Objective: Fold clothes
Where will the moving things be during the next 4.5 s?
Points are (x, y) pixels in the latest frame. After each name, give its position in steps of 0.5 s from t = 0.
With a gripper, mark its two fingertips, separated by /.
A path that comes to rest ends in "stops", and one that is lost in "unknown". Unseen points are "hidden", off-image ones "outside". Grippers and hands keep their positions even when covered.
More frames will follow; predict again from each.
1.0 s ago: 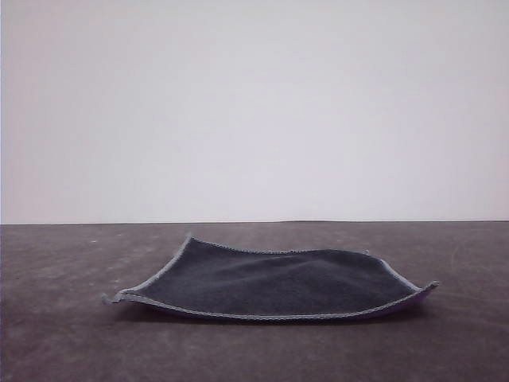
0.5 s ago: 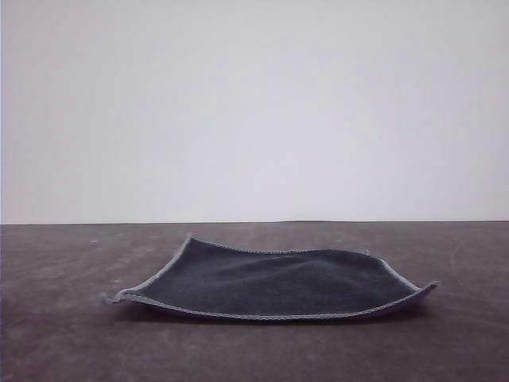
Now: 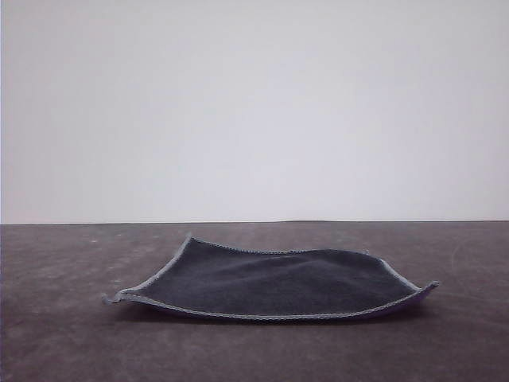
robot's left gripper: outside outside (29, 97)/(30, 96) (91, 198)/(102, 189) (138, 208)/(155, 191) (176, 238)/(191, 225) (182, 253)/(197, 240) (188, 253)/(202, 239) (191, 250)/(204, 238) (203, 238)/(203, 238)
robot's right gripper: outside outside (448, 90)/(449, 90) (410, 174)/(414, 177) (389, 194)/(417, 215) (359, 231)/(384, 250) (336, 235)/(357, 256) (331, 235)/(352, 258) (338, 243)/(350, 257) (345, 244)/(345, 244)

